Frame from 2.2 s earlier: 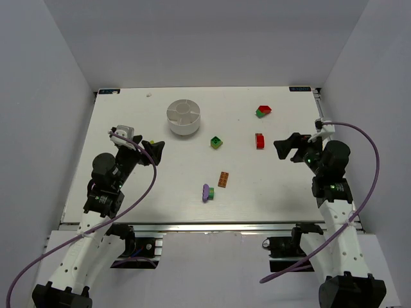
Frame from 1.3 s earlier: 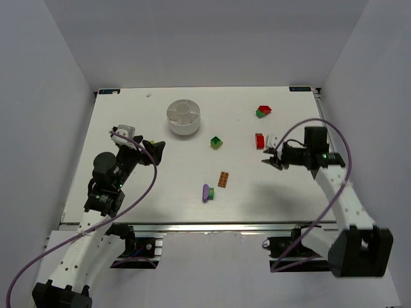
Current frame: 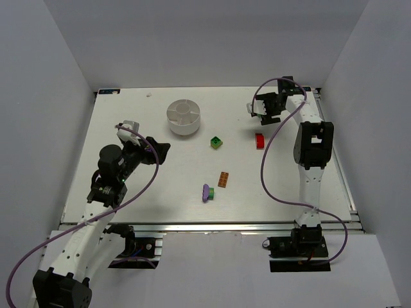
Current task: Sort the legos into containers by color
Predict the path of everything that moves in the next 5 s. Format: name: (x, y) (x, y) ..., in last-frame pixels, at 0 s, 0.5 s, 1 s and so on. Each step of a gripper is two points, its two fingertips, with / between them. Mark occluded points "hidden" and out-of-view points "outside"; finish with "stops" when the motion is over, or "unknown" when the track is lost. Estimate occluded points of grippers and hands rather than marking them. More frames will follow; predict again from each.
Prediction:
small green brick: hidden hidden hidden hidden hidden hidden hidden hidden hidden (227, 131) (221, 140)
rounded red brick: hidden hidden hidden hidden hidden hidden hidden hidden hidden (232, 134) (227, 143)
robot's left gripper: (150, 140)/(169, 143) (151, 140)/(170, 144) (151, 140)/(170, 144) (151, 140)/(170, 144) (152, 140)/(170, 144) (152, 141)/(170, 144) (152, 140)/(170, 144) (152, 140)/(170, 144) (155, 140)/(172, 145) (177, 139)/(187, 146) (204, 131)/(209, 131)
robot's right gripper: (267, 120)/(264, 104) (266, 116)/(263, 99) (266, 119)/(261, 105) (267, 129)/(263, 118) (271, 131)/(265, 117) (274, 132)/(269, 121) (276, 136)/(272, 126) (278, 133)/(274, 127) (272, 126)/(272, 119) (243, 123)/(246, 116) (221, 147)/(223, 139)

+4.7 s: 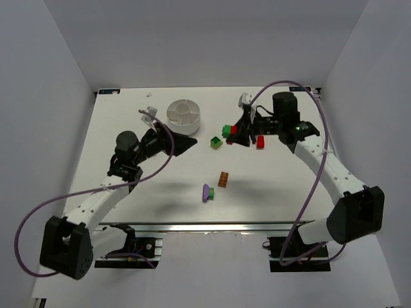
small green brick: (227, 131) (217, 147) (214, 146) (212, 147) (211, 148) (211, 148) (211, 149) (211, 149) (211, 149) (207, 145) (194, 133)
rounded red brick: (232, 134) (224, 149) (220, 148) stops
robot's left gripper: (189, 136)/(197, 140) (207, 136)/(211, 135) (207, 140)/(210, 139) (210, 144)/(213, 143) (212, 145)/(214, 145) (212, 146)/(214, 145) (212, 146)/(214, 146) (212, 147)/(214, 147) (212, 147)/(214, 147) (212, 147)/(214, 147) (193, 131)/(196, 130)
robot's right gripper: (227, 139)/(229, 131) (217, 155)/(220, 147) (214, 153)/(218, 145) (209, 155)/(214, 146) (210, 152)/(215, 144) (211, 152)/(215, 144) (208, 160)/(218, 140) (211, 159)/(219, 141) (212, 157)/(218, 143) (213, 154)/(216, 146) (217, 151)/(221, 143)

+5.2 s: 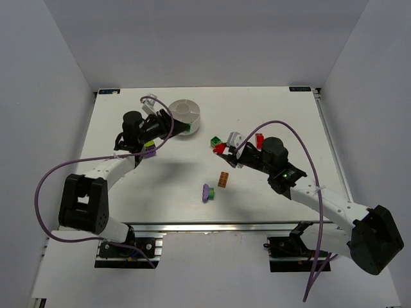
small green brick: (187, 128) (176, 119) hidden hidden hidden hidden (175, 121) stops
rounded red brick: (220, 149) (220, 150) (220, 150) (221, 149) (221, 149) (222, 149) (220, 147) (200, 124) (193, 115) (192, 113) (189, 117)
robot's left gripper: (185, 127)/(188, 125) (174, 117)/(178, 114) (170, 109)/(176, 108) (170, 110)/(176, 110) (171, 111)/(176, 110) (168, 110)/(177, 109) (167, 99)/(167, 99) (145, 115)/(161, 115) stops
robot's right gripper: (217, 152)/(220, 144) (217, 154)/(221, 146) (218, 153)/(222, 145) (219, 153)/(222, 145) (219, 152)/(223, 144) (220, 152)/(224, 144) (218, 151)/(221, 143) (197, 121)/(200, 114) (188, 119)/(192, 115) (190, 114)/(194, 109) (189, 114)/(195, 108)

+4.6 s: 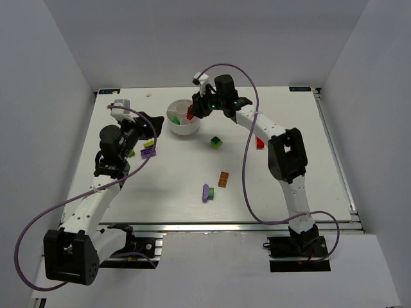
rounded red brick: (190, 113) (188, 118) (187, 121) stops
long red brick: (259, 141) (259, 141) (259, 141) (259, 141) (259, 141) (260, 141) (260, 141) (258, 139) (246, 137) (228, 140) (218, 145)
flat brown plate: hidden hidden hidden hidden hidden hidden hidden (256, 138) (243, 136) (223, 139) (213, 143)
robot's left gripper: (147, 117)/(163, 117) (147, 117)/(163, 117) (158, 117)/(159, 117) (157, 116)/(166, 118) (158, 116)/(167, 118) (158, 116)/(167, 118) (159, 117)/(168, 118) (162, 117)/(173, 120) (179, 123)/(189, 129) (195, 134)/(201, 139) (198, 138)/(204, 143)
robot's right gripper: (190, 112)/(193, 108) (187, 116)/(197, 106) (220, 126)/(231, 115) (253, 136)/(263, 133) (258, 140)/(269, 138) (256, 138)/(267, 136) (257, 140)/(266, 139) (257, 140)/(263, 139) (246, 134)/(251, 130) (220, 147)/(223, 139) (218, 150)/(221, 142)

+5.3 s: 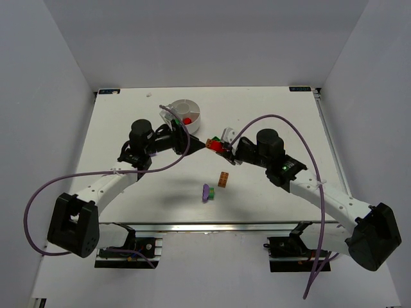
flat brown plate: (211, 144) (207, 147) (208, 147) (209, 148) (197, 136) (169, 106) (168, 98) (171, 102) hidden hidden hidden
robot's left gripper: (199, 139)/(205, 144) (203, 142)/(207, 146) (206, 146)/(207, 148) (206, 146)/(208, 148) (195, 137)/(196, 138) (164, 102)/(167, 102) (167, 97)/(169, 97) (171, 101)/(173, 102) (168, 106)/(177, 108) (166, 98)/(170, 99) (186, 120)/(193, 121)

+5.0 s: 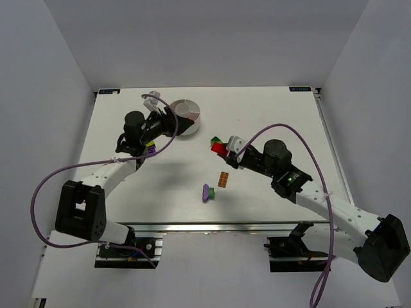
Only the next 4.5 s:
long red brick: (220, 148) (219, 150) (219, 151) (218, 150) (211, 143) (203, 129) (198, 111) (195, 115) (195, 116) hidden
robot's left gripper: (186, 120)/(194, 121) (208, 134)/(213, 137) (216, 147)/(221, 151) (219, 150)/(222, 153) (220, 150)/(222, 151) (199, 126)/(202, 127) (196, 109)/(199, 110) (192, 112)/(196, 114) (192, 113)/(195, 115) (189, 114)/(197, 117)

